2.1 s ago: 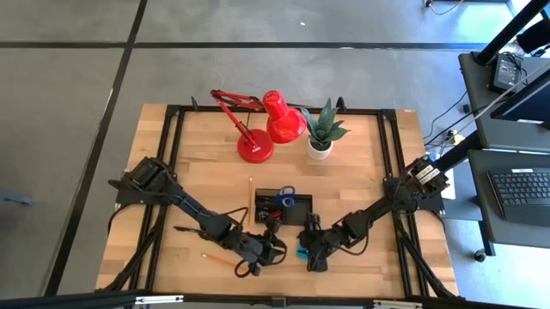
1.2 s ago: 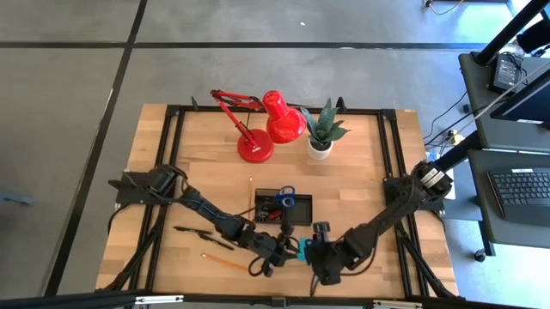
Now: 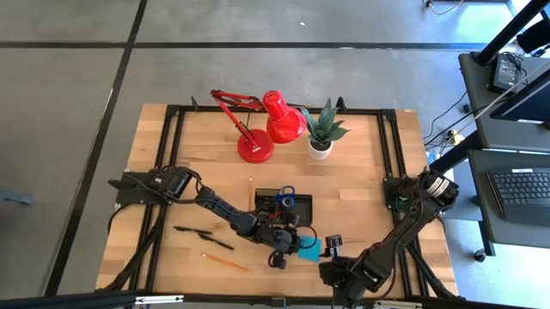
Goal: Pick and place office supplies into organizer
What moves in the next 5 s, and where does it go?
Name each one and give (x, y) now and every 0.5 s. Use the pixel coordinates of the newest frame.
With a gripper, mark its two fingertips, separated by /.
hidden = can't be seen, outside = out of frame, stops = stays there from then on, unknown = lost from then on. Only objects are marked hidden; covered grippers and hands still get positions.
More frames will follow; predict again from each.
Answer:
blue sticky note pad: (309, 249) (309, 248) (310, 247) (310, 246) (310, 244) (310, 244) (309, 244) (306, 239) (299, 226) (299, 215) (297, 206)
robot's left gripper: (304, 242)/(303, 246) (303, 242)/(302, 245) (303, 242)/(302, 245) (303, 242)/(302, 245) (303, 242)/(302, 245) (303, 242)/(302, 246) (301, 242)/(300, 246) (285, 251)/(281, 258) (259, 226)/(257, 231) (248, 215)/(247, 220) (245, 211)/(244, 216)
robot's right gripper: (322, 271)/(320, 257) (320, 265)/(318, 252) (320, 259)/(318, 247) (318, 253)/(317, 242) (316, 250)/(315, 239) (316, 249)/(316, 244) (317, 248)/(317, 247) (317, 249)/(317, 249) (308, 235)/(308, 235) (306, 220)/(306, 220) (304, 208)/(304, 207)

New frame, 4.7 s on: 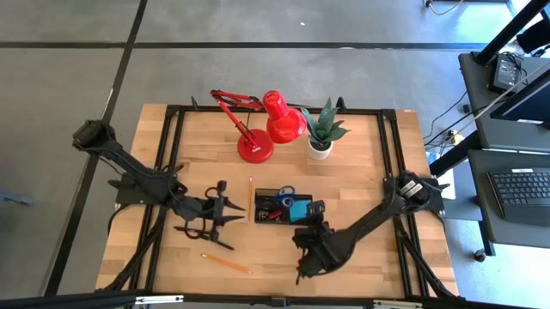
robot's left gripper: (245, 211)/(245, 217) (245, 211)/(244, 217) (245, 211)/(244, 217) (245, 211)/(244, 217) (244, 213)/(243, 219) (240, 229)/(238, 234) (231, 244)/(229, 249) (213, 245)/(212, 253) (203, 236)/(201, 244) stops
robot's right gripper: (307, 214)/(307, 214) (303, 207)/(303, 207) (304, 211)/(303, 209) (305, 214)/(304, 210) (307, 217)/(306, 211) (317, 222)/(317, 214) (320, 219)/(320, 212) (318, 214)/(318, 207) (318, 213)/(318, 206) (316, 208)/(317, 201) (317, 208)/(317, 201)

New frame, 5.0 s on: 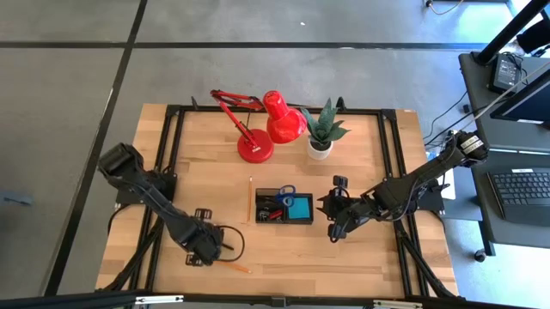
black pen: (216, 241) (217, 241) (217, 241) (217, 242) (231, 232) (240, 208) (250, 191) (256, 184) (258, 186) (258, 188) (258, 190)
robot's left gripper: (206, 236)/(205, 243) (206, 236)/(205, 244) (206, 238)/(206, 242) (207, 239)/(207, 241) (220, 228)/(219, 230) (236, 204)/(235, 206) (249, 183)/(248, 183) (254, 174)/(252, 174) (257, 177)/(255, 177) stops

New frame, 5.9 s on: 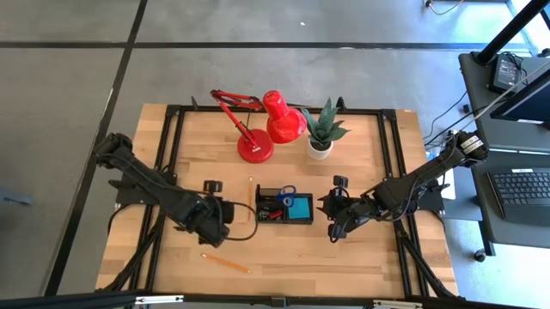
black pen: (193, 230) (193, 230) (193, 230) (193, 230) (193, 230) (194, 229) (198, 227) (214, 224) (237, 210) (248, 193) (252, 187)
robot's left gripper: (224, 207)/(224, 212) (195, 213)/(197, 220) (185, 226)/(186, 233) (181, 227)/(181, 235) (179, 226)/(179, 233) (178, 226)/(178, 233) (180, 229)/(180, 231) (204, 226)/(204, 228) (233, 204)/(233, 206) (244, 181)/(243, 181) (251, 165)/(250, 165)

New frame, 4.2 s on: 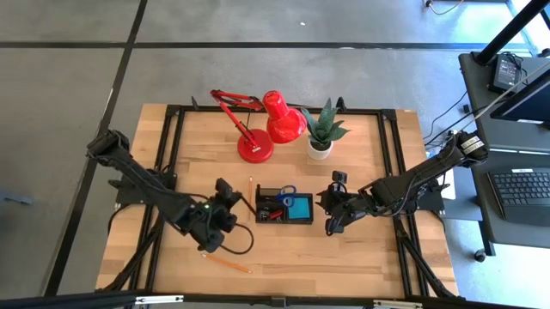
black pen: (246, 202) (250, 187) (254, 187) (257, 188) (260, 189) (265, 191) stops
robot's left gripper: (241, 195)/(241, 196) (244, 172)/(243, 172) (255, 166)/(254, 166) (259, 172)/(257, 172) (260, 177)/(258, 176) (263, 177)/(258, 176) (252, 161)/(251, 164) (233, 153)/(236, 158) (235, 158)/(239, 161) (239, 164)/(242, 165) (250, 163)/(254, 164)

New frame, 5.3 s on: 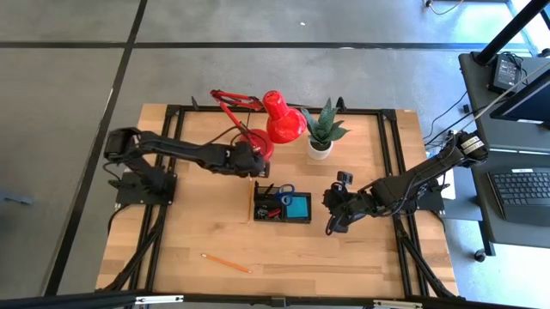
orange pencil: (250, 199) (250, 199) (250, 200) (248, 200) (245, 198) (241, 195) (227, 196) (212, 197) (202, 199) (204, 205) (207, 212)
robot's left gripper: (253, 168)/(257, 169) (249, 173)/(257, 174) (248, 178)/(256, 178) (244, 179)/(249, 180) (238, 186)/(242, 187) (233, 191)/(236, 192) (222, 198)/(223, 198) (213, 190)/(213, 190) (217, 197)/(217, 198) (225, 207)/(226, 210) (227, 204)/(228, 208)
robot's right gripper: (322, 203)/(323, 196) (323, 204)/(324, 197) (323, 204)/(324, 197) (322, 204)/(323, 197) (322, 204)/(323, 197) (322, 204)/(323, 197) (322, 204)/(323, 197) (322, 204)/(323, 197) (321, 198)/(322, 191) (320, 193)/(321, 187) (318, 188)/(320, 181)

